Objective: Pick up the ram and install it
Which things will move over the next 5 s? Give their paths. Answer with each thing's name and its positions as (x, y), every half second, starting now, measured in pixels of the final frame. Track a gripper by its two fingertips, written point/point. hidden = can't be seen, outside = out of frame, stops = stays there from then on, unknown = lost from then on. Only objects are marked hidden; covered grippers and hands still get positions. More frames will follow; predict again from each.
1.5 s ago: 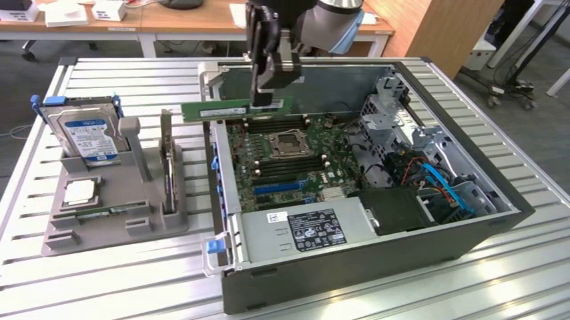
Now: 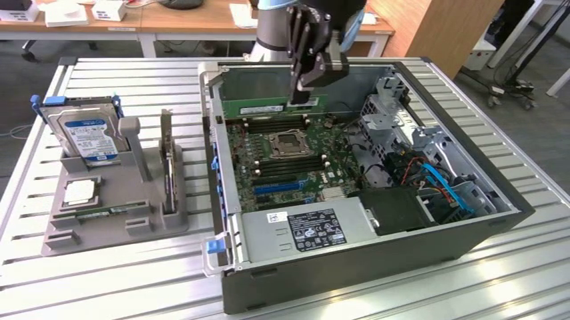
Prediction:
green RAM stick: (273, 106) (286, 105) (299, 105) (310, 105) (319, 104) (329, 103) (336, 103) stops
gripper: (298, 100)/(298, 100) (309, 99)/(309, 99) (321, 98)/(321, 99) (332, 98)/(332, 98) (342, 97)/(342, 98) (351, 97)/(351, 97) (358, 96)/(359, 97) stops

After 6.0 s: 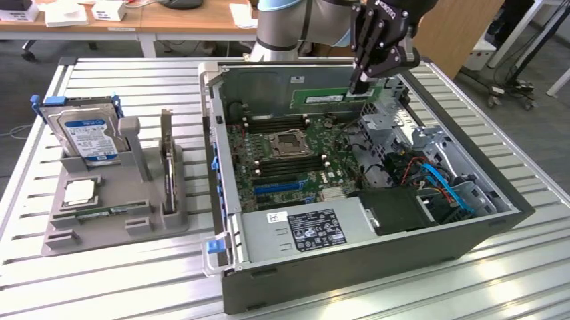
green RAM stick: (335, 97) (333, 93) (331, 90) (330, 87) (329, 85) (328, 83) (326, 82) (325, 83) (325, 85) (324, 88) (323, 91)
gripper: (355, 89)/(355, 90) (353, 87)/(353, 87) (351, 84)/(351, 84) (349, 81)/(350, 81) (348, 79)/(348, 79) (346, 76)/(346, 76) (345, 75)/(345, 75) (345, 75)/(345, 75) (344, 78)/(344, 78) (343, 82)/(343, 82) (342, 85)/(342, 86)

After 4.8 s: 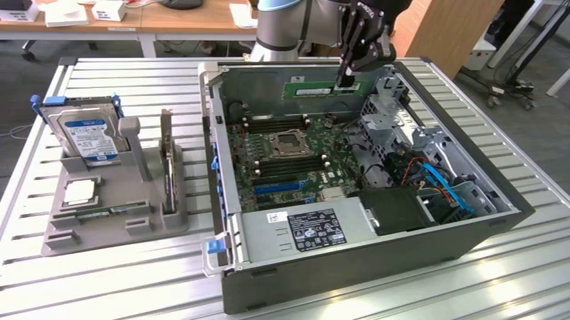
green RAM stick: (323, 89) (322, 93) (321, 96) (320, 99) (319, 101) (319, 102) (319, 102) (318, 101) (316, 99) (315, 97) (313, 94)
gripper: (342, 84)/(342, 84) (341, 87)/(341, 88) (340, 90)/(340, 91) (339, 93)/(339, 93) (338, 96)/(339, 96) (338, 97)/(338, 97) (338, 97)/(338, 97) (337, 96)/(337, 96) (335, 94)/(335, 94) (333, 91)/(333, 92) (332, 89)/(332, 89)

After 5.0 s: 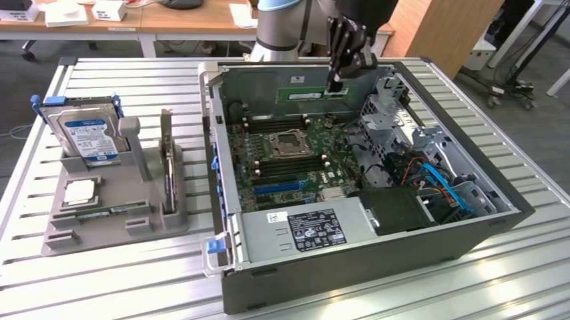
green RAM stick: (313, 94) (313, 93) (313, 92) (313, 92) (313, 93) (313, 95) (313, 96) (313, 98) (312, 101) (312, 104) (311, 107)
gripper: (332, 89)/(332, 89) (331, 88)/(331, 88) (330, 87)/(331, 88) (330, 87)/(331, 88) (331, 88)/(331, 88) (332, 90)/(332, 90) (332, 91)/(332, 91) (332, 92)/(332, 92) (331, 95)/(331, 96) (330, 99)/(330, 99) (329, 102)/(329, 102)

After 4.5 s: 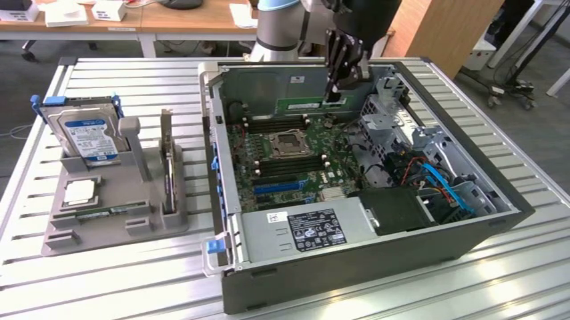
green RAM stick: (312, 104) (311, 107) (310, 109) (310, 112) (309, 113) (309, 114) (308, 116) (308, 118) (308, 119) stops
gripper: (330, 99)/(330, 99) (329, 102)/(329, 102) (328, 104)/(328, 104) (328, 106)/(328, 106) (327, 108)/(327, 108) (326, 110)/(327, 110) (326, 112)/(326, 112) (326, 113)/(326, 113) (325, 115)/(325, 115) stops

